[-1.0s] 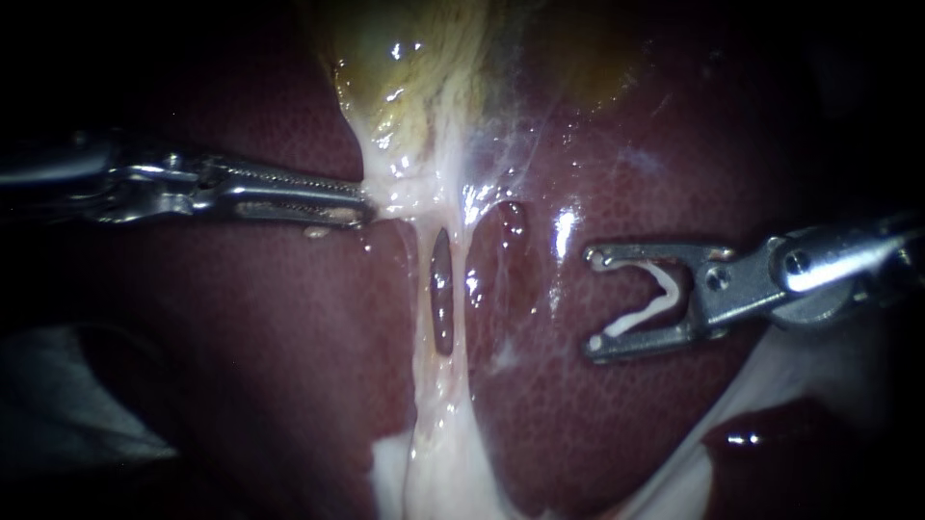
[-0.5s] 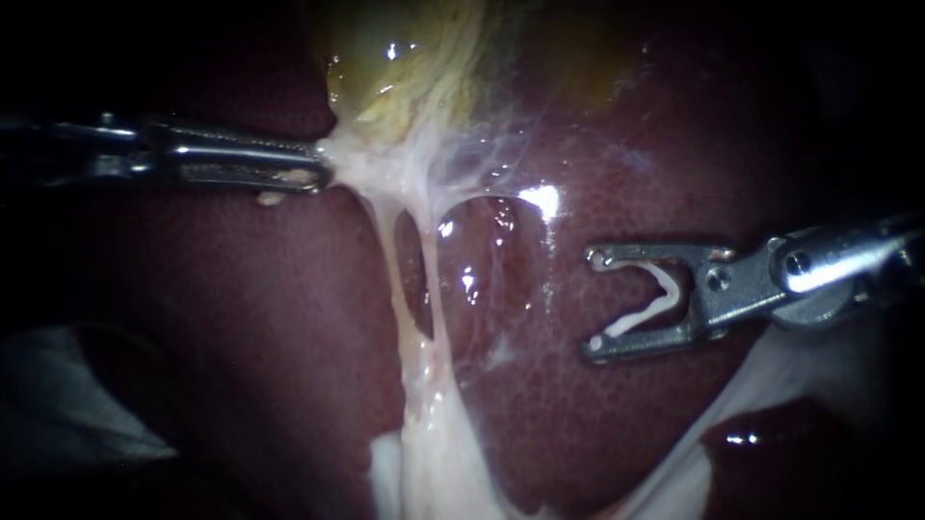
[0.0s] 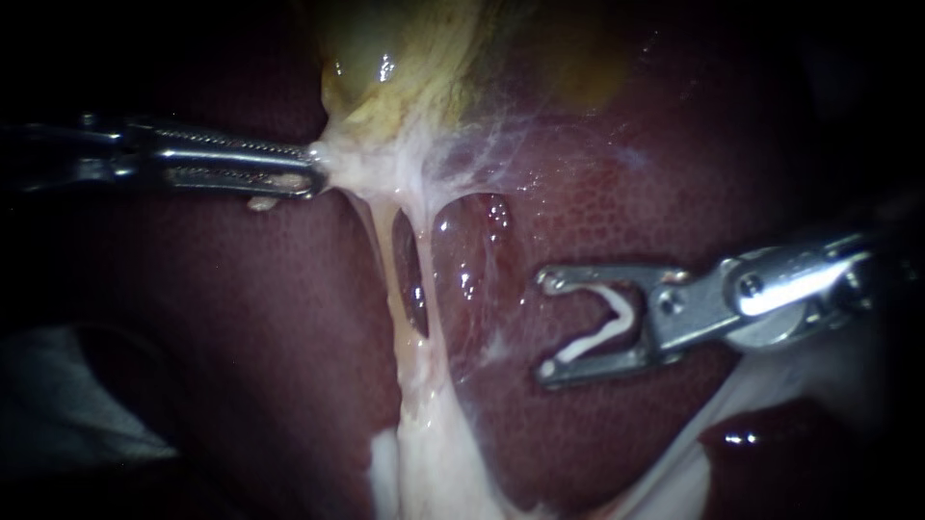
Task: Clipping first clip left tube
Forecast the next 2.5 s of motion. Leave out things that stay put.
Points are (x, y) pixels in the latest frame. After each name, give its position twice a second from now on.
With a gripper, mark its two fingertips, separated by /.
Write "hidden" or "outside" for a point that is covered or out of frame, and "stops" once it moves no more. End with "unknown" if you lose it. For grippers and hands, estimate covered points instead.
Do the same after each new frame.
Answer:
white surgical clip: (598, 319) (493, 342) (460, 342) (455, 334) (416, 354) (404, 395)
right gripper: (542, 279)/(543, 376) (445, 306)/(439, 397) (418, 311)/(406, 390) (413, 302)/(408, 378) (361, 322)/(374, 404) (348, 377)/(361, 436)

